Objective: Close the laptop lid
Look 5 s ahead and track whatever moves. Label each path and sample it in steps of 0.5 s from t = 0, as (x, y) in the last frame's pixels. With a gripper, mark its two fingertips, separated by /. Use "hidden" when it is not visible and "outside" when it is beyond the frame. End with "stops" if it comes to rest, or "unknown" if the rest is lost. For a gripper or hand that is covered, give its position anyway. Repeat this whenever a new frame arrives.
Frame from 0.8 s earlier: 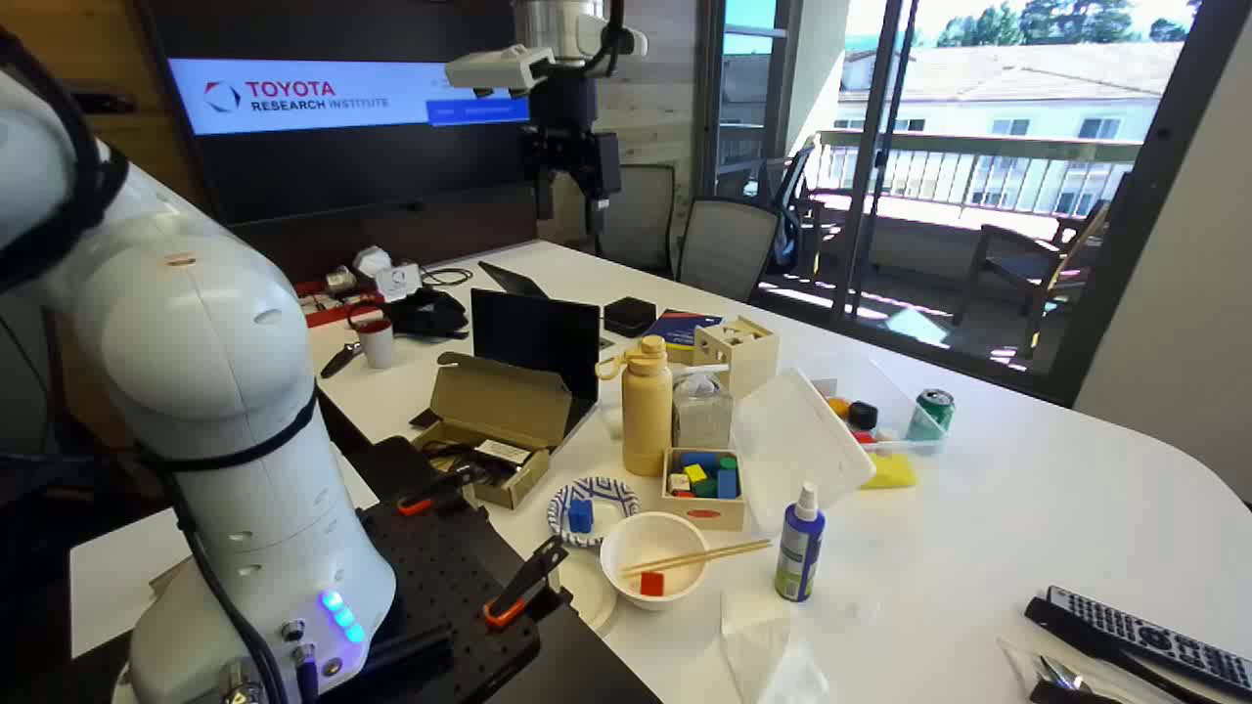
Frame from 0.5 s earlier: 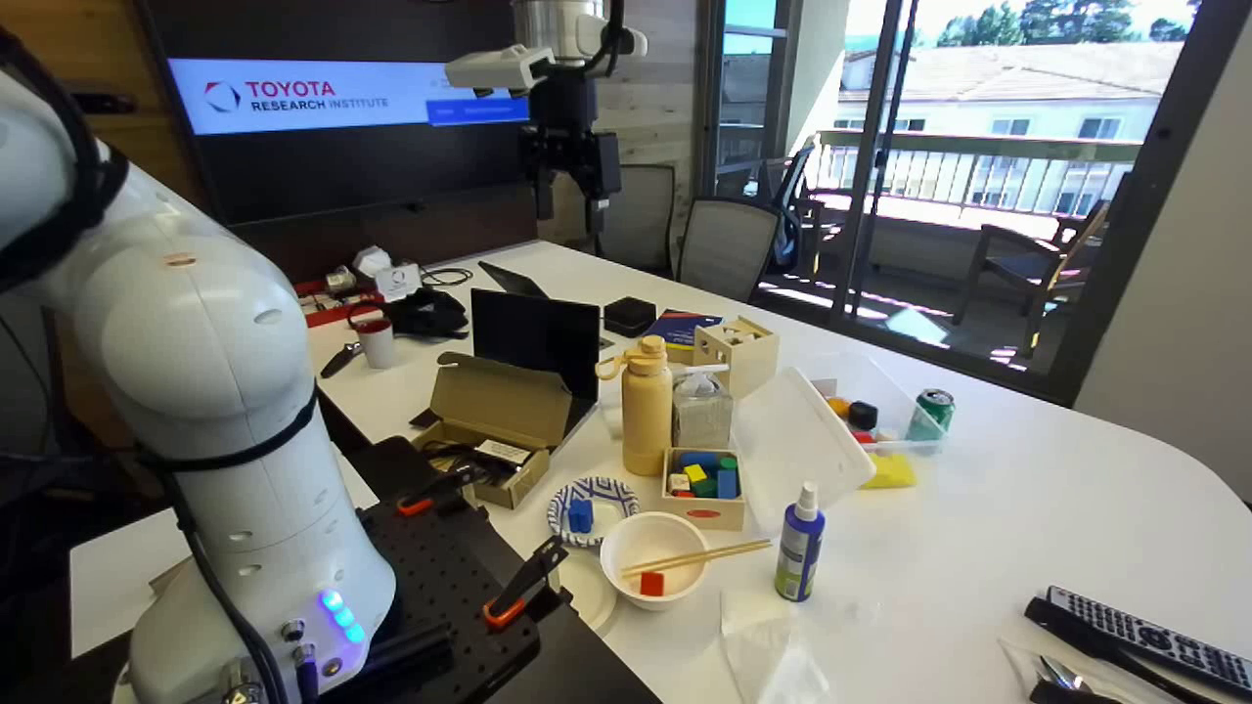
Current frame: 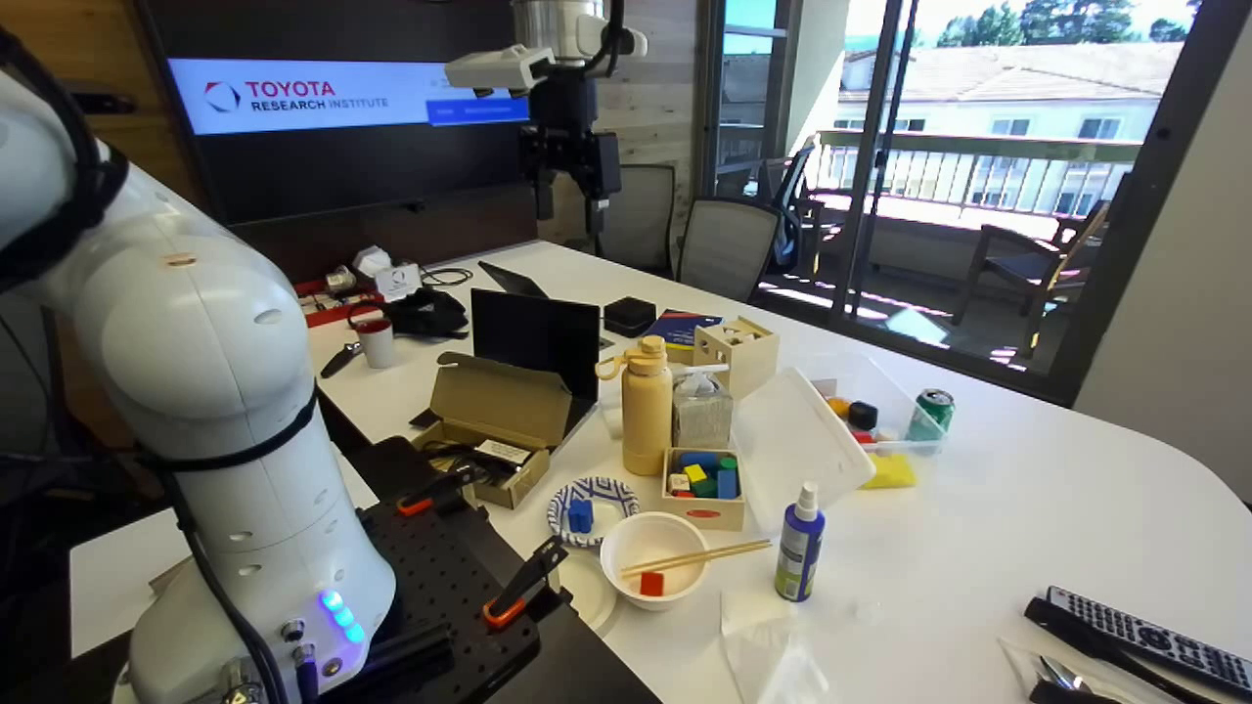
gray laptop: (522, 368) (522, 368) (522, 368) (522, 368) (522, 368) (522, 368) (522, 368) (518, 370) (513, 374) (507, 386) (503, 396)
gripper: (596, 231)/(549, 219) (602, 231)/(554, 220) (624, 246)/(578, 241) (610, 254)/(567, 256) (593, 280)/(555, 283) (592, 280)/(557, 284) (592, 296)/(558, 299) (572, 306)/(536, 306) (554, 334)/(516, 325) (528, 369)/(492, 352) (515, 383)/(479, 364)

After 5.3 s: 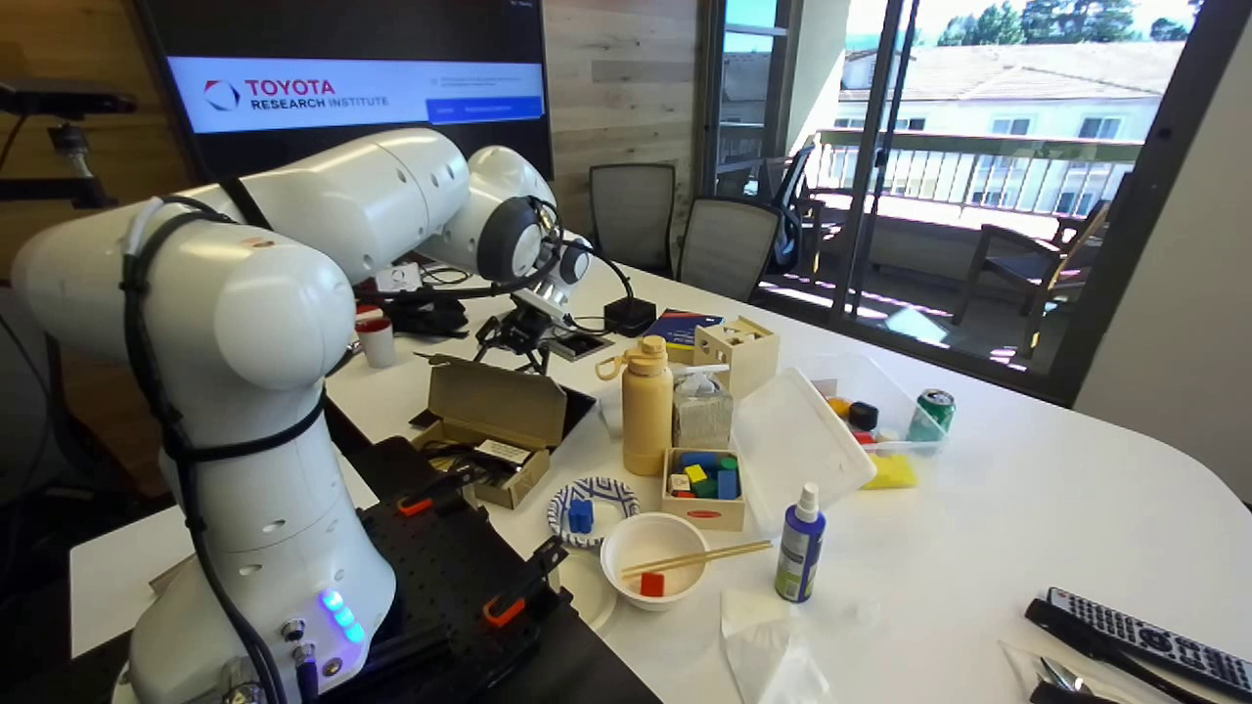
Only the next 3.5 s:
gripper: (512, 385)/(477, 364) (497, 398)/(463, 373) (495, 399)/(462, 374) (506, 419)/(475, 394) (520, 400)/(489, 377) (554, 344)/(521, 326) (593, 291)/(559, 282) (595, 266)/(558, 259)

